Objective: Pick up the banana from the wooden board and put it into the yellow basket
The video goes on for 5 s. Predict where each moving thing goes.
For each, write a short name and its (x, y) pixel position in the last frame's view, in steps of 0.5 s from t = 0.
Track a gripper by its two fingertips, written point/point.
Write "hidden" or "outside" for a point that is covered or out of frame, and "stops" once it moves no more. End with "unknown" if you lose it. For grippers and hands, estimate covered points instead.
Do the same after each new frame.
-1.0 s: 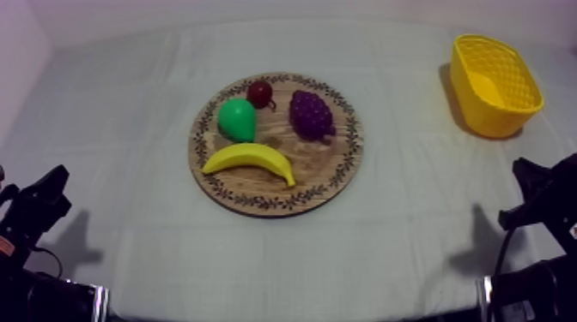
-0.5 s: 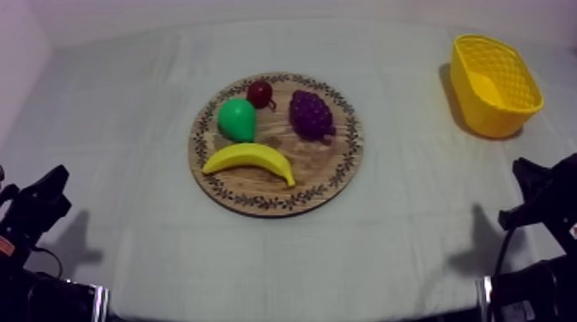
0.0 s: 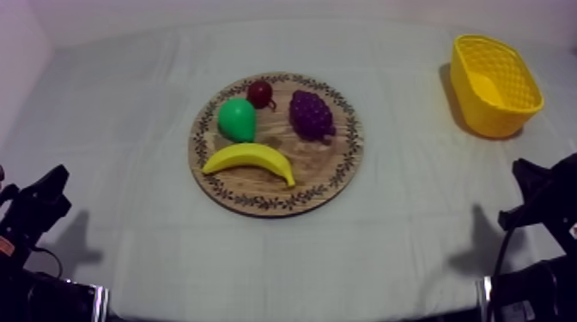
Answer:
yellow banana: (250, 159) (250, 159) (250, 159) (250, 159) (250, 159) (250, 159) (250, 159) (250, 159) (250, 159) (278, 146) (388, 3)
robot's right gripper: (517, 164)/(517, 164) (535, 112)/(535, 112) (528, 1)/(528, 1) (428, 2)/(428, 2) (331, 69)/(332, 68) (290, 129)/(300, 92) (268, 161)/(279, 111) (255, 173)/(266, 130) (257, 171)/(263, 145) (285, 153)/(289, 135) outside

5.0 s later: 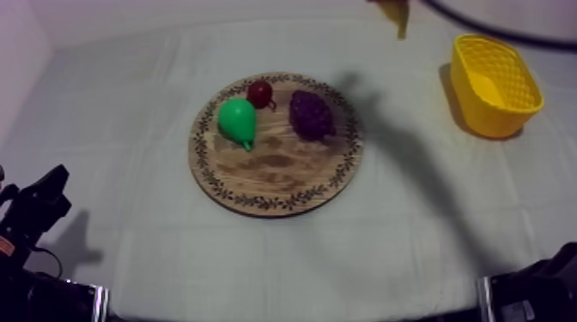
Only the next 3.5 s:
yellow banana: (388, 3) (486, 2) (494, 31) (493, 74) (491, 88) (490, 93) stops
robot's right gripper: outside outside (493, 39)/(507, 40) (496, 60)/(518, 62) (511, 50)/(539, 52) (550, 83)/(572, 85) (554, 128)/(555, 128) (518, 165)/(518, 164)

